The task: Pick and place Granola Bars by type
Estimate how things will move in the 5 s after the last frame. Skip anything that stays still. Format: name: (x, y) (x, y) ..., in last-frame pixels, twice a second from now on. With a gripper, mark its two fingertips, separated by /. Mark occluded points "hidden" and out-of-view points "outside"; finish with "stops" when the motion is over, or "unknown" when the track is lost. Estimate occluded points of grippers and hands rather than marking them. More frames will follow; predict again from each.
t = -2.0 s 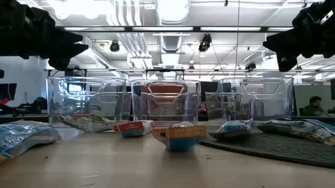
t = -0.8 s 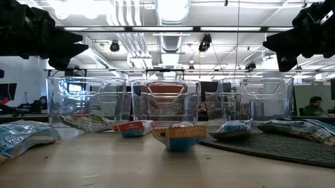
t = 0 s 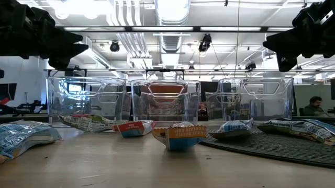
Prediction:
robot's right gripper: (266, 40)/(263, 44) (258, 48)/(258, 53) outside outside outside outside outside outside outside outside outside

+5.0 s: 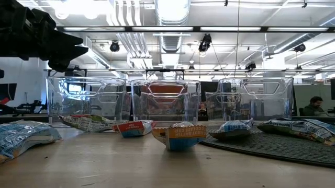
blue and silver granola bar: (232, 130) (232, 130) (232, 130) (228, 130) (213, 128) (213, 128) (213, 128) (213, 128) (218, 128) (224, 128) (224, 128)
green and silver granola bar: (298, 131) (298, 131) (298, 131) (295, 130) (282, 130) (282, 130) (282, 130) (283, 130) (288, 130) (294, 130) (294, 130)
dark woven placemat: (280, 146) (280, 146) (280, 146) (278, 146) (271, 147) (271, 147) (271, 147) (271, 146) (274, 145) (277, 145) (277, 145)
robot's right gripper: outside outside outside outside outside outside outside outside outside outside (264, 35)/(268, 38)

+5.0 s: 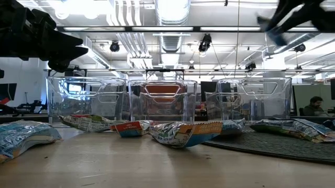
blue and silver granola bar: (224, 128) (224, 128) (224, 128) (224, 128) (223, 128) (220, 128) (216, 127) stops
green and silver granola bar: (294, 130) (294, 130) (294, 130) (294, 130) (293, 129) (289, 129) (285, 129) stops
blue granola bar: (272, 31) (237, 72) (237, 116) (236, 117) (234, 117) (233, 117) stops
green granola bar: hidden hidden hidden hidden hidden hidden (272, 38) (224, 70) (164, 110) (163, 113) (163, 116)
robot's left gripper: (86, 56)/(82, 50) (86, 56)/(82, 50) (86, 56)/(82, 50) (86, 56)/(82, 50) (86, 56)/(82, 50) (86, 56)/(82, 50) (86, 56)/(82, 50) (86, 51)/(84, 38) (88, 49)/(87, 36) (87, 34)/(85, 21) (95, 49)/(94, 40)
robot's right gripper: (264, 35)/(268, 38) (237, 65)/(244, 69) (260, 55)/(266, 63) outside outside outside (274, 51)/(277, 53) (181, 39)/(183, 42) (160, 73)/(165, 78) (159, 44)/(166, 48) (185, 42)/(192, 44)

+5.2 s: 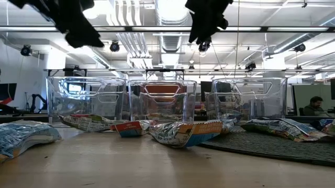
red and blue granola bar: (132, 128) (132, 128) (132, 128) (132, 128) (132, 128) (132, 128) (132, 128) (132, 128) (132, 128) (131, 128) (133, 117)
clear plastic bin: (87, 101) (87, 101) (87, 101) (80, 102) (75, 99) (80, 101) (91, 104) (93, 105) stops
robot's left gripper: (103, 48)/(100, 41) (120, 63)/(114, 58) (123, 100)/(125, 98) (140, 112)/(157, 106) (125, 83)/(141, 79) (71, 82)/(90, 82) (107, 74)/(122, 71) (139, 99)/(156, 93) (134, 103)/(150, 103) (136, 131)/(152, 133) (138, 127)/(144, 128)
robot's right gripper: (190, 43)/(197, 45) (214, 45)/(218, 46) (237, 53)/(241, 55) (238, 56)/(243, 58) (238, 56)/(243, 57) (239, 61)/(245, 60) (242, 63)/(247, 62) (249, 66)/(253, 65) (250, 68)/(255, 66) (251, 68)/(255, 66) (256, 76)/(259, 73)

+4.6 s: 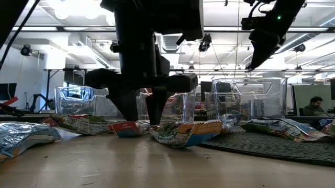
red and blue granola bar: (131, 128) (133, 114) (123, 107) (113, 100) (106, 100) (111, 118) stops
robot's left gripper: (135, 132)/(151, 134) (143, 113)/(149, 113) (132, 19)/(136, 18) (109, 79)/(112, 79) (101, 88)/(106, 89) (94, 94)/(100, 95) (110, 85)/(116, 86) (106, 56)/(106, 52) (38, 93)/(27, 92) (27, 104)/(17, 104) (46, 104)/(28, 107)
robot's right gripper: (251, 69)/(255, 67) (255, 75)/(258, 72) (243, 57)/(248, 58) (239, 57)/(245, 58) (236, 55)/(243, 57) (236, 55)/(242, 57) (236, 56)/(243, 57) (236, 57)/(243, 58) (237, 59)/(243, 60) (239, 62)/(244, 62) (239, 64)/(245, 63)

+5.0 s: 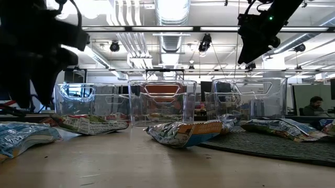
green and white granola bar: (89, 125) (89, 125) (89, 125) (89, 125) (89, 125) (89, 125) (89, 125) (89, 125) (89, 125) (85, 125) (86, 105)
red and silver granola bar: (13, 127) (13, 127) (16, 123) (30, 94) (73, 30) (97, 76) (103, 118) stops
robot's left gripper: (46, 104)/(28, 107) (23, 127)/outside (15, 133)/outside (31, 103)/(22, 102) (102, 32)/(106, 28) (94, 75)/(99, 75) (114, 53)/(119, 49) (109, 50)/(112, 44) (105, 97)/(111, 98) (83, 121)/(89, 124) (76, 131)/(79, 133)
robot's right gripper: (239, 64)/(245, 63) (239, 64)/(245, 64) (239, 64)/(245, 64) (238, 64)/(245, 64) (238, 63)/(243, 63) (233, 60)/(239, 61) (233, 60)/(239, 61) (232, 60)/(237, 61) (241, 66)/(243, 67) (244, 67)/(246, 68) (253, 69)/(254, 71)

